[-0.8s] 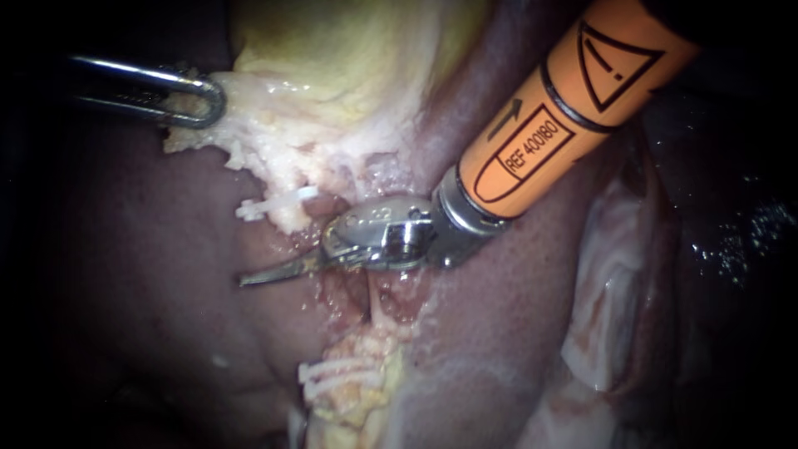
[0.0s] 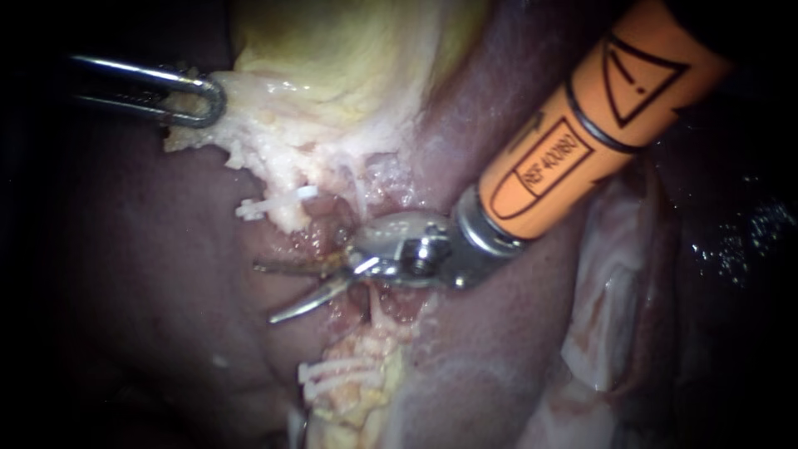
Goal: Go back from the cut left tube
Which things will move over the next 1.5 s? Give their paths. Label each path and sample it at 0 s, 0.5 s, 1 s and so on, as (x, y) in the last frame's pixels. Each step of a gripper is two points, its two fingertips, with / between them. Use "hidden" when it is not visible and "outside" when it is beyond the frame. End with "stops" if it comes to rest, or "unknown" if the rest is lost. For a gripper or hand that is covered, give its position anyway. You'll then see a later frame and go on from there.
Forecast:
yellow-green gallbladder: (339, 80) (339, 80) (350, 83) (360, 86)
left gripper: (223, 101)/(218, 111) (224, 99)/(219, 109) (247, 110)/(242, 119) (271, 121)/(264, 130)
right gripper (scissors): (254, 266)/(271, 321) (431, 246)/(437, 314) (503, 218)/(507, 289) (511, 212)/(515, 284)

